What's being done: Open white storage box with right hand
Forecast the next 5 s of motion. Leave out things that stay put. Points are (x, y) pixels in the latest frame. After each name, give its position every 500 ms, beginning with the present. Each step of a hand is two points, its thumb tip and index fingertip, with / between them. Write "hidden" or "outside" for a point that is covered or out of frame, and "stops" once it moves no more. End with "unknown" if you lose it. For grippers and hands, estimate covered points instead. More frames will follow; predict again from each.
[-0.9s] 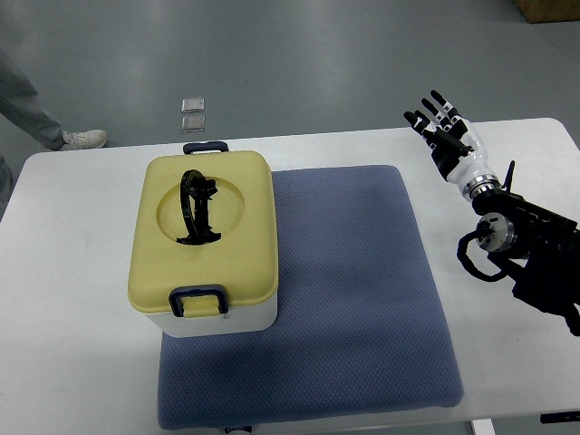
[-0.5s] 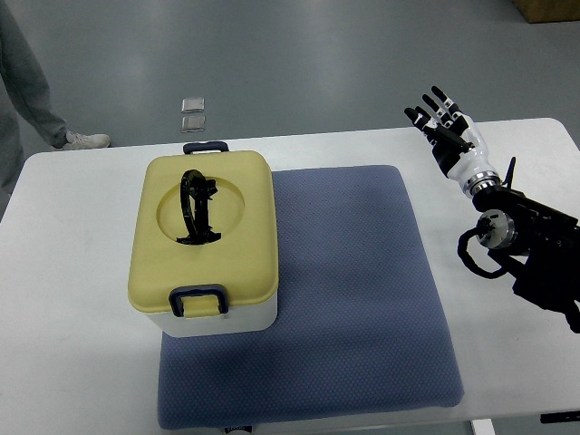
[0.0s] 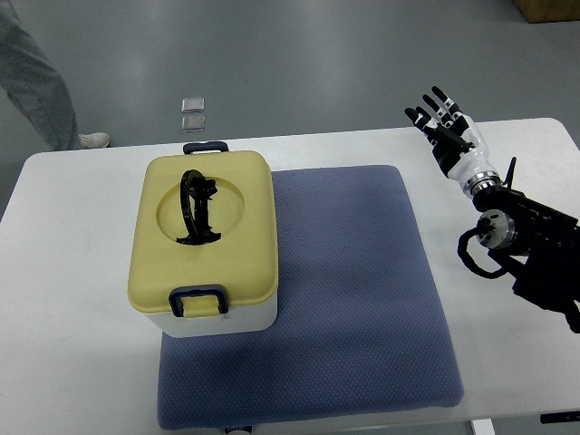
yellow lid with black handle: (204, 228) (204, 228) (204, 228) (204, 228) (204, 228) (204, 228) (204, 228) (204, 228) (206, 230) (206, 224) (217, 186)
right white-and-black robot hand: (406, 111)/(433, 88) (401, 100)/(430, 77) (396, 84)/(424, 60) (358, 33)/(380, 0) (245, 80)/(204, 1) (216, 171)/(129, 134) (216, 207)/(137, 197) (213, 219)/(155, 219) (211, 216)/(176, 223) (207, 203)/(184, 215) (217, 162)/(193, 174)

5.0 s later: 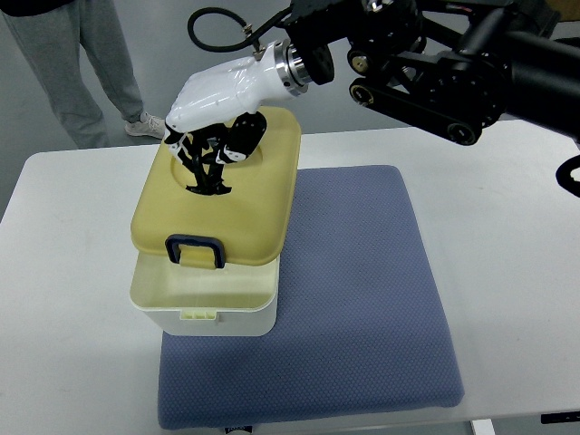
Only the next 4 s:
yellow lid with black handle: (218, 183) (325, 128) (388, 158) (369, 200) (354, 235) (351, 244) stops
right white-and-black robot hand: (218, 160)/(195, 171) (331, 97)/(307, 100) (399, 130)/(376, 132) (377, 177)/(357, 180) (360, 218)/(341, 223) (359, 241)/(320, 223) (344, 202)/(300, 141) (357, 107)/(359, 38) (408, 87)/(436, 50)

